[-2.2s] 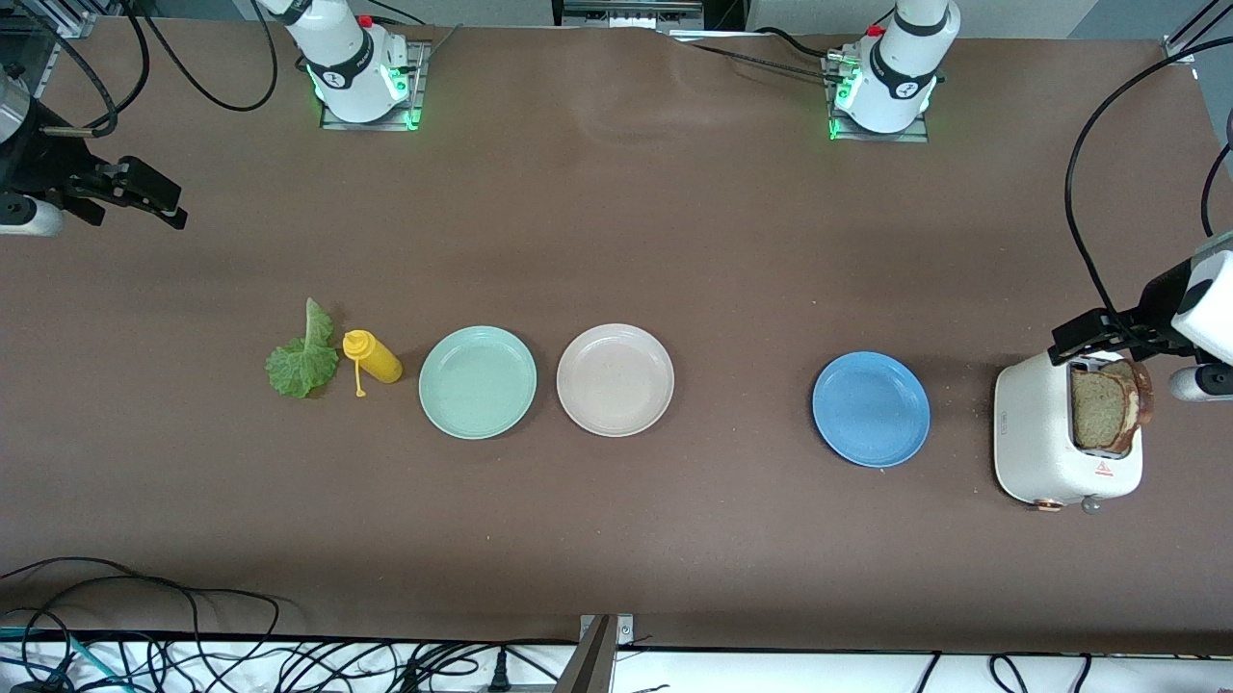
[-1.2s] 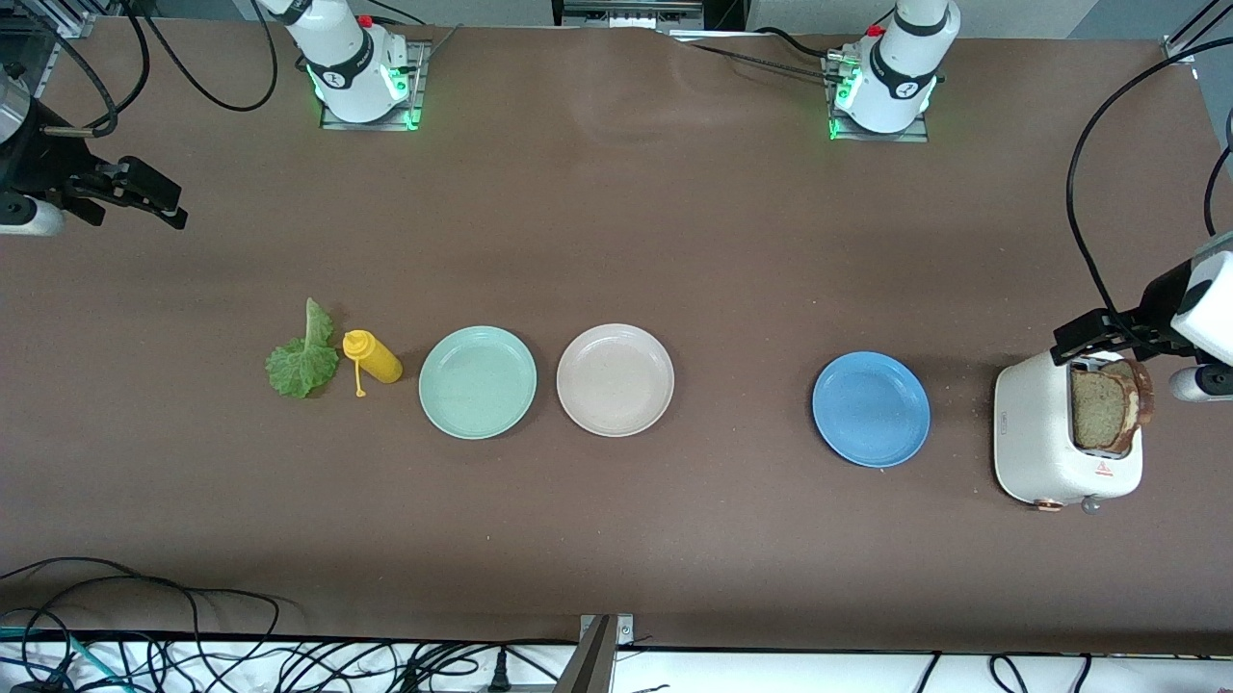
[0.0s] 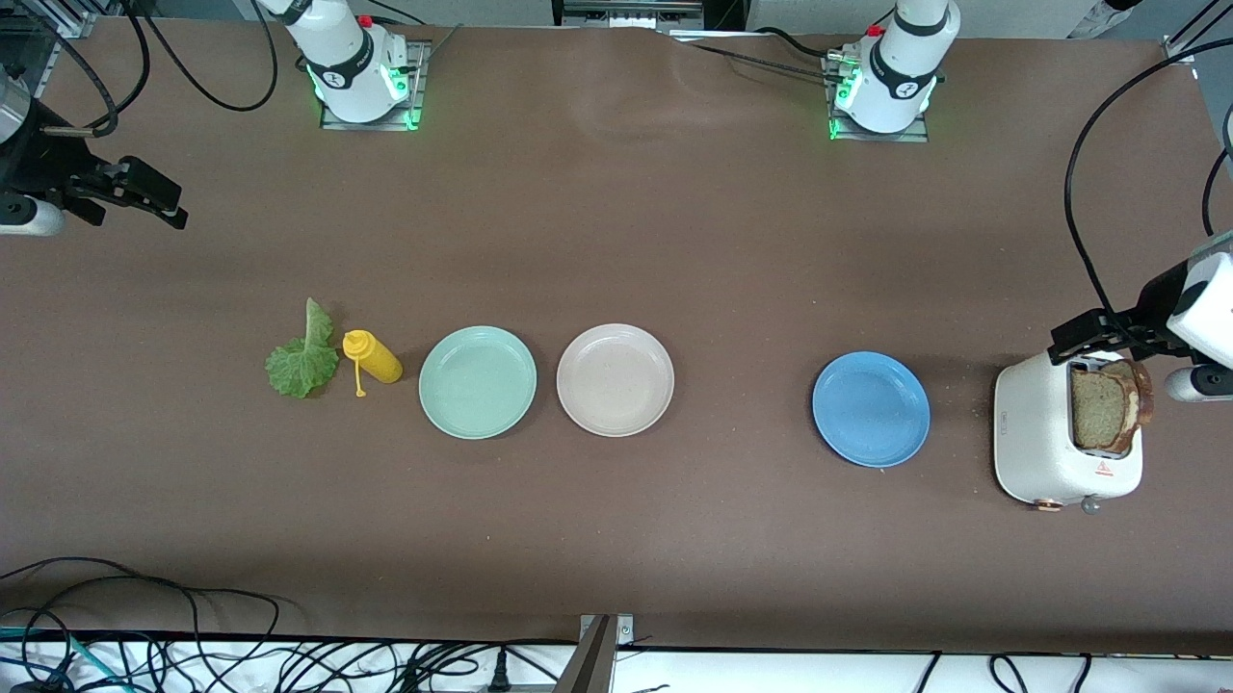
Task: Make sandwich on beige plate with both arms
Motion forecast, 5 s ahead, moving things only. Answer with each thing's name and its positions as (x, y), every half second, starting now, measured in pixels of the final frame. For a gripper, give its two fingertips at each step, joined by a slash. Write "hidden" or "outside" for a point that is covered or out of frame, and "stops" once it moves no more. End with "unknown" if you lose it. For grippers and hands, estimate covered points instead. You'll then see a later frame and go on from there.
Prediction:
bread slice: (1094, 410) (1094, 410) (1094, 410) (1094, 410) (1094, 410) (1094, 410) (1094, 410) (1094, 410) (1098, 410) (1126, 413) (1173, 412)
robot's left gripper: (1054, 356)/(1130, 352) (1054, 356)/(1130, 352) (1054, 356)/(1130, 352) (1071, 366)/(1149, 361) (1096, 393)/(1177, 393) (1106, 389)/(1175, 396) (1082, 393)/(1145, 402) (1087, 393)/(1143, 401) (1104, 397)/(1116, 398) (1149, 402)/(1159, 402) (1200, 391)/(1207, 392)

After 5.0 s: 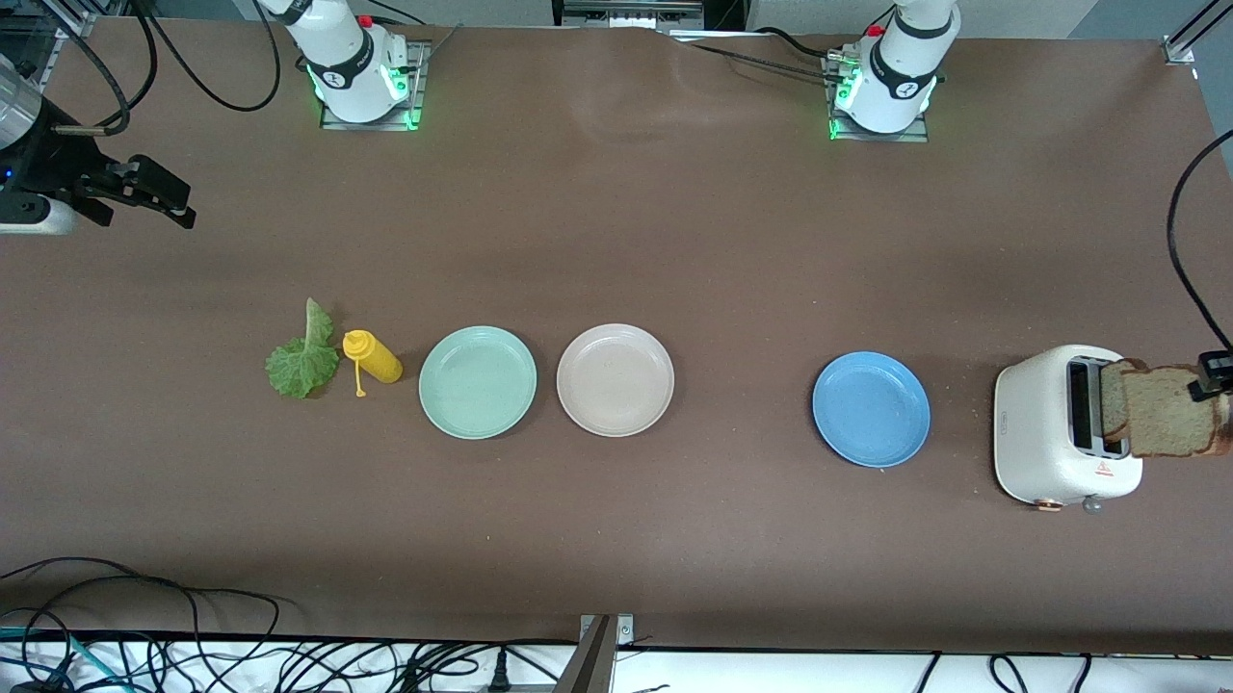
bread slice: (1175, 412) (995, 414) (809, 431) (701, 431) (654, 408) (621, 392) (607, 392) (610, 393) stops
green lettuce leaf: (302, 356) (302, 356) (302, 356) (302, 356) (302, 356) (302, 356) (302, 356) (302, 356) (284, 357) (256, 358) (259, 357)
robot's left gripper: (1197, 392)/(1205, 392) (1016, 397)/(1021, 395) (821, 418)/(825, 416) (709, 419)/(712, 417) (663, 395)/(667, 393) (631, 373)/(635, 372) (613, 377)/(617, 376) (611, 384)/(630, 377) (624, 377)/(666, 363) (682, 386)/(725, 371) (857, 408)/(908, 394)
robot's right gripper: (111, 219)/(187, 221) (112, 219)/(188, 221) (111, 220)/(187, 222) (122, 229)/(196, 231) (146, 253)/(215, 257) (201, 286)/(259, 292) (251, 307)/(301, 313) (275, 327)/(319, 332) (298, 333)/(305, 333) (266, 333)/(269, 334) (231, 316)/(234, 317)

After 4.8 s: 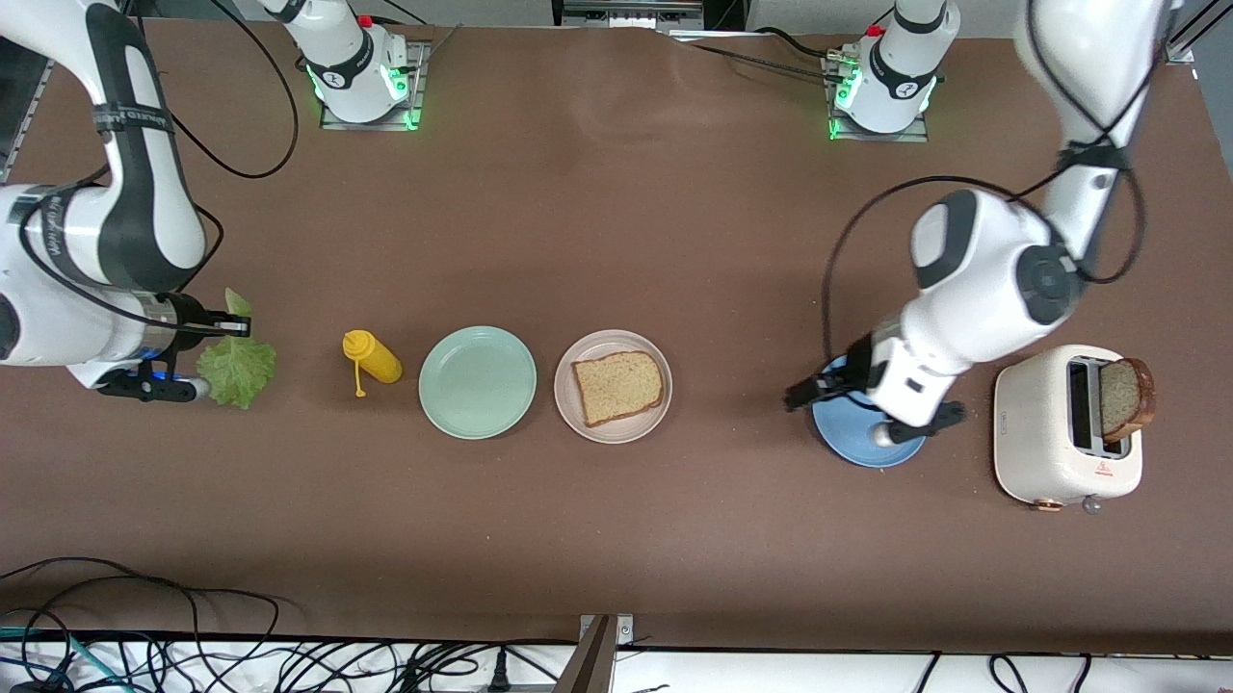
green lettuce leaf: (237, 358) (303, 354) (371, 351) (474, 363) (576, 375) (593, 379) stops
robot's left gripper: (790, 404)/(839, 390) (984, 398)/(1043, 388) (1046, 387)/(1122, 379) (1051, 386)/(1126, 376) (1056, 386)/(1130, 377) (1062, 386)/(1135, 376) (1072, 385)/(1146, 381) (1116, 374)/(1189, 383) (1107, 364)/(1170, 385) (1107, 364)/(1153, 381) (1110, 368)/(1154, 384)
robot's right gripper: (241, 322)/(244, 322) (253, 310)/(256, 310) (390, 316)/(393, 317) (549, 328)/(551, 329) (600, 348)/(602, 349) (615, 351)/(627, 356) (563, 349)/(611, 366) (453, 329)/(514, 331) (313, 319)/(378, 303) (256, 321)/(299, 286) (282, 338)/(296, 289)

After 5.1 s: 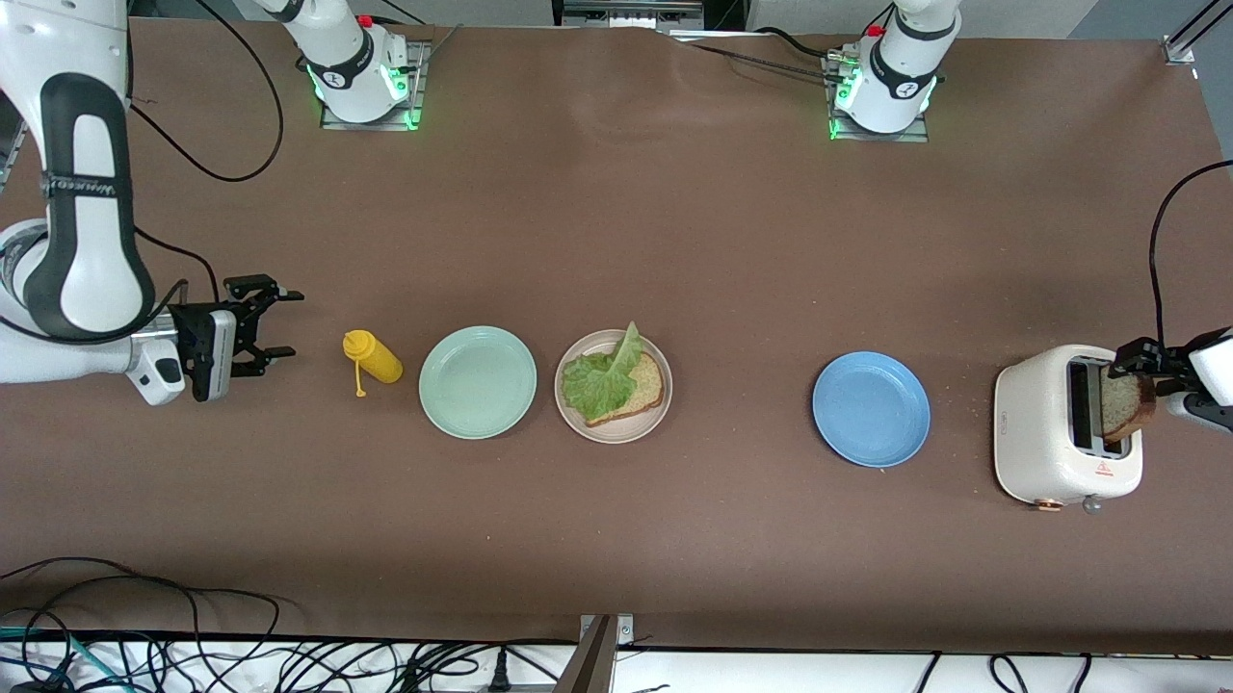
bread slice: (1121, 400) (1121, 400) (1121, 400) (1122, 401) (1126, 403) (1138, 405) (1165, 407) (1181, 391) (1186, 362) (1152, 348) (1080, 348)
yellow mustard bottle: (374, 356) (374, 356) (374, 356) (374, 355) (374, 352) (370, 354) (390, 364) (431, 363) (474, 353) (496, 351) (498, 355)
robot's left gripper: (1114, 372)/(1159, 388) (1111, 386)/(1155, 402) (1112, 390)/(1144, 402) (1121, 395)/(1132, 399) (1126, 397)/(1131, 399) (1155, 403)/(1161, 405) (1187, 401)/(1193, 403) (1201, 389)/(1208, 391) (1214, 351)/(1221, 353) (1178, 334)/(1184, 336) (1115, 336)/(1120, 336)
robot's right gripper: (291, 348)/(299, 297) (318, 377)/(319, 322) (345, 379)/(344, 325) (376, 380)/(374, 329) (387, 362)/(386, 338) (380, 354)/(379, 341) (401, 358)/(401, 354) (452, 360)/(453, 356) (483, 363)/(484, 359) (531, 354)/(531, 350) (518, 364)/(519, 360)

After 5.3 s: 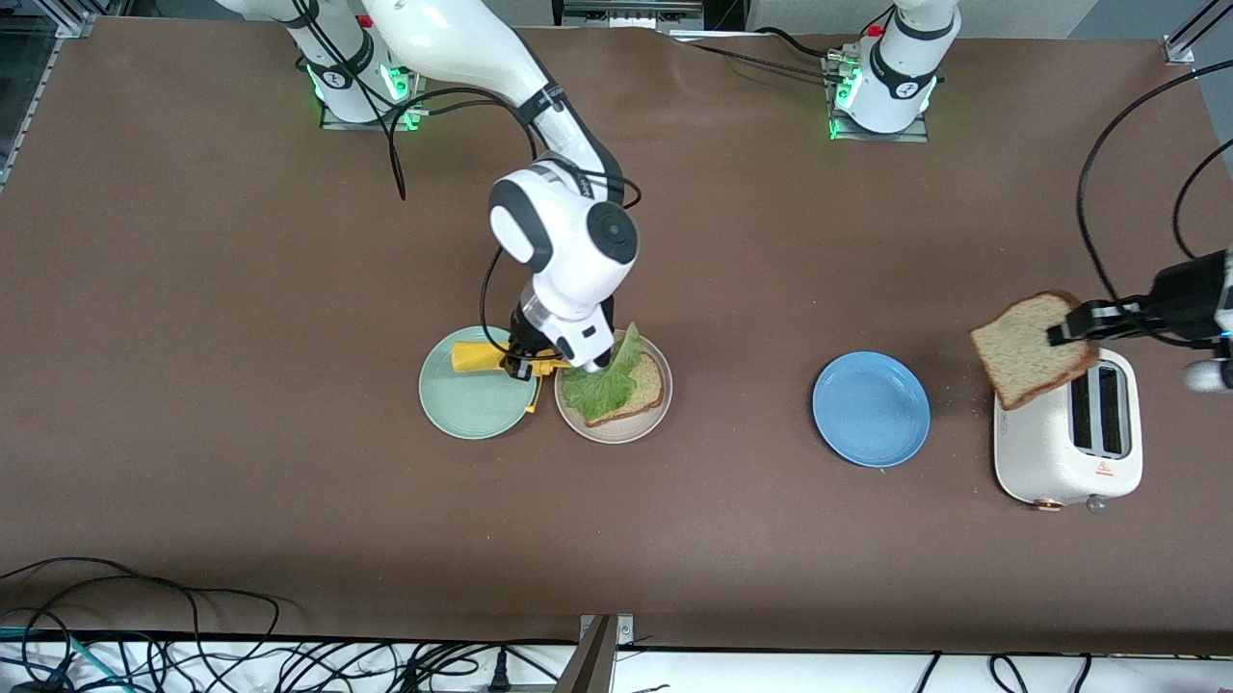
bread slice: (1035, 348) (910, 359) (787, 372) (694, 379) (624, 380) (605, 375) (601, 375) (607, 372) (613, 370) (619, 370) (624, 370)
yellow mustard bottle: (499, 358) (460, 368) (426, 377) (405, 365) (389, 357) (387, 355) (389, 355) (384, 353) stops
robot's left gripper: (1047, 337)/(1052, 337) (932, 340)/(936, 340) (795, 367)/(799, 366) (688, 382)/(692, 381) (622, 371)/(626, 370) (611, 364)/(615, 363) (600, 368)/(605, 367) (602, 373)/(629, 365) (606, 357)/(650, 347) (625, 370)/(669, 359) (636, 378)/(679, 365)
robot's right gripper: (504, 366)/(505, 362) (458, 378)/(459, 373) (424, 372)/(425, 368) (411, 362)/(410, 358) (402, 352)/(401, 348) (404, 352)/(402, 348) (400, 352)/(396, 342) (385, 365)/(367, 320) (326, 363)/(311, 313) (278, 372)/(271, 319) (254, 374)/(258, 327)

